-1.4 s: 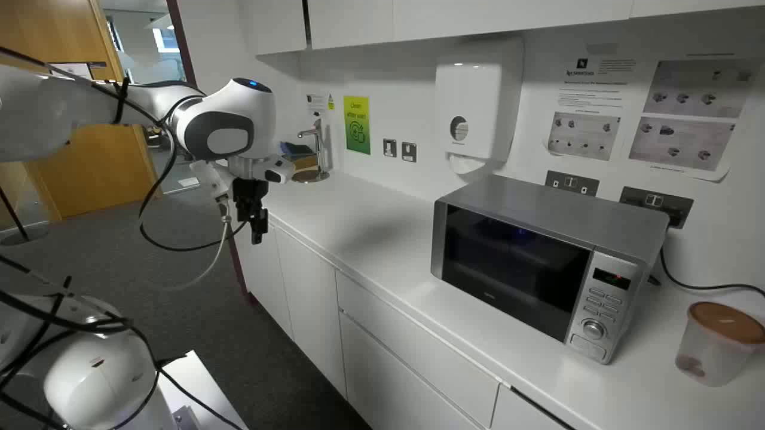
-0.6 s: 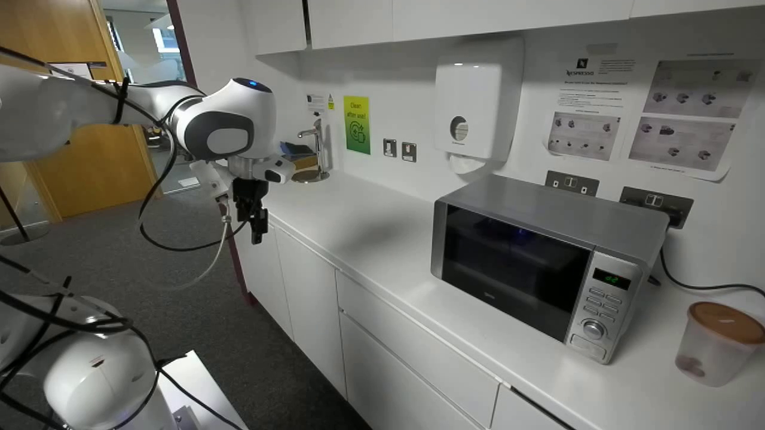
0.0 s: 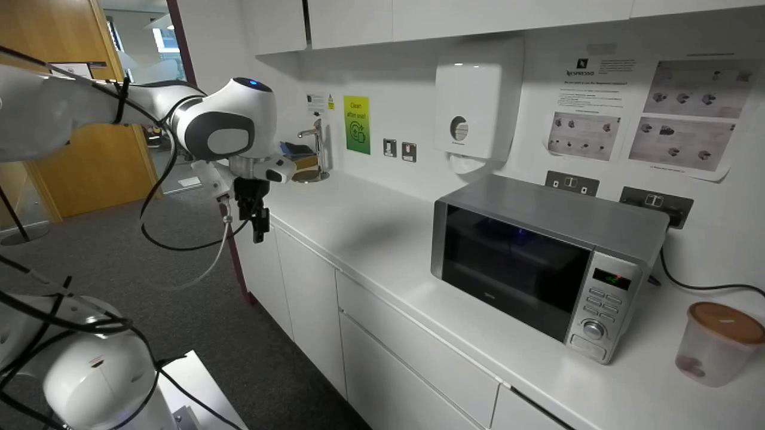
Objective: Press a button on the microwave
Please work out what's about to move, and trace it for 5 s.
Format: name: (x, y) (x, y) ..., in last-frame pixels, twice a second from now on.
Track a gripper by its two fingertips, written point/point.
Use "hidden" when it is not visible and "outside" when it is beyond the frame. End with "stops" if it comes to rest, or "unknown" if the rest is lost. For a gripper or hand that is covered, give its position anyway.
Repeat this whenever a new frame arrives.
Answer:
gripper: (260, 241)/(246, 220) (313, 224)/(304, 197) (348, 218)/(344, 186) (347, 217)/(343, 186) (394, 211)/(393, 176) (464, 213)/(472, 172) (479, 190)/(479, 148) (483, 185)/(474, 145) stops

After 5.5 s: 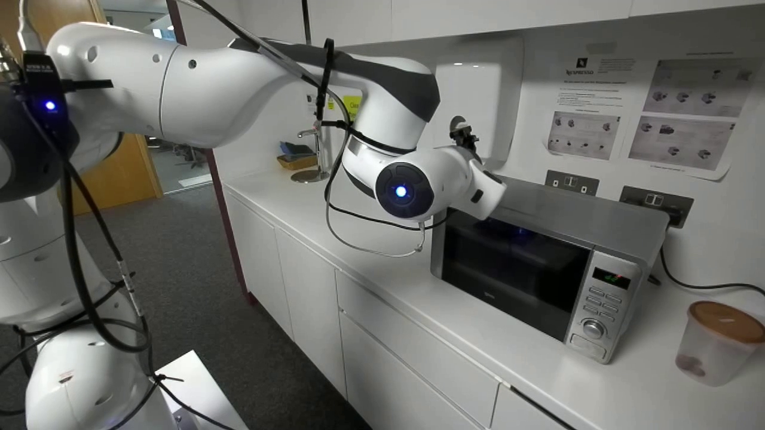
gripper: (483, 185)/(474, 145) (513, 183)/(511, 138) (516, 220)/(518, 177) (532, 254)/(535, 211) (582, 272)/(586, 227) (590, 310)/(597, 265) (589, 312)/(597, 267) (586, 333)/(595, 289) (589, 348)/(595, 322) (591, 332)/(591, 331) (586, 324)/(586, 324)

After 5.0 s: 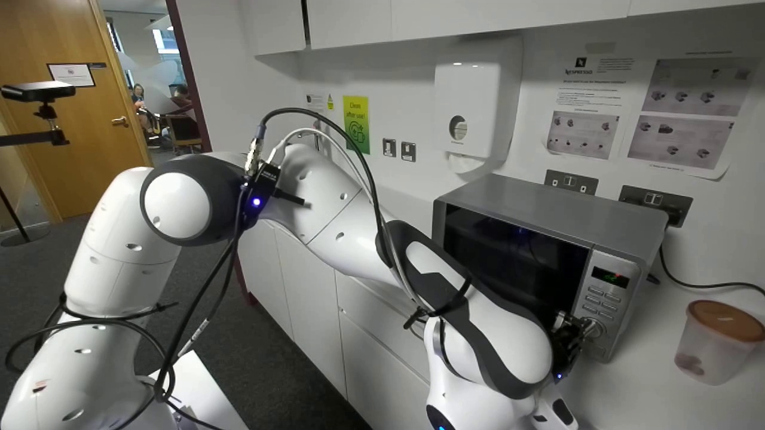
gripper: (586, 324)/(586, 324) (588, 321)/(588, 321) (586, 315)/(586, 315) (585, 310)/(585, 310) (586, 313)/(586, 313) (585, 313)/(585, 313) (582, 307)/(582, 307) (586, 312)/(586, 312) (587, 316)/(587, 316) (584, 316)/(584, 316) (561, 346)/(561, 346)

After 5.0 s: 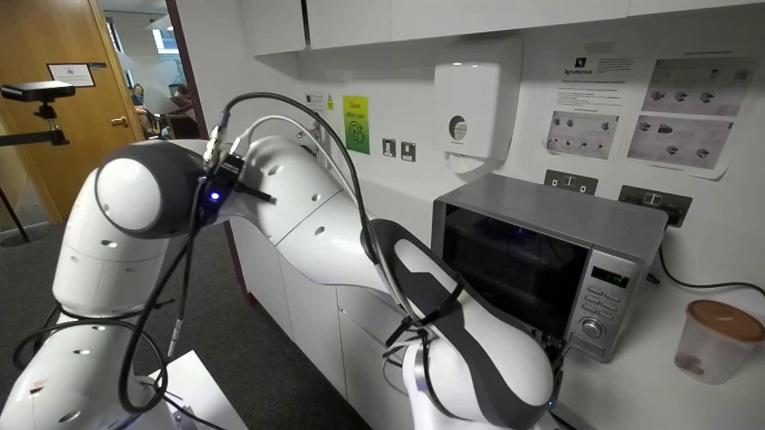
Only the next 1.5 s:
gripper: (561, 346)/(561, 346) (515, 420)/(515, 420) outside outside

